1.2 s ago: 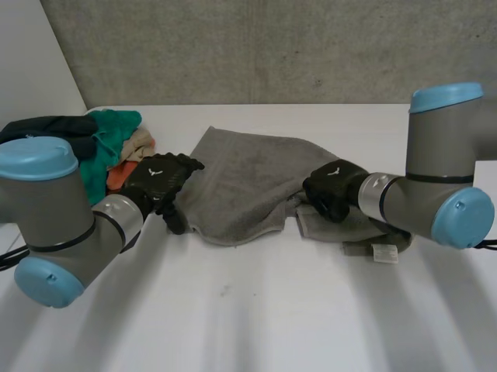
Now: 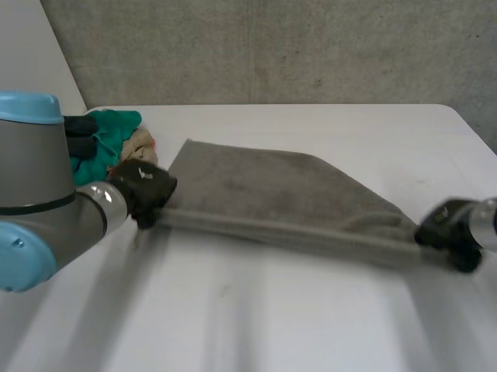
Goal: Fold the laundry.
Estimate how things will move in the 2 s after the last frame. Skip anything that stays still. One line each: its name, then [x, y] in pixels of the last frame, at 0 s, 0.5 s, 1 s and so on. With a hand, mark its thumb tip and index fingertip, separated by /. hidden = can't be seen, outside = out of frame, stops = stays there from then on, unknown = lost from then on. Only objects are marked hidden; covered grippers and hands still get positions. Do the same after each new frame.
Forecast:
gray towel: [281, 202] [270, 94] [266, 57] [271, 124] [275, 178]
left black-gloved robot hand: [148, 223]/[162, 206] outside outside outside [123, 217]/[134, 200]
right black-gloved robot hand: [457, 266]/[423, 243] outside outside outside [433, 224]/[420, 206]

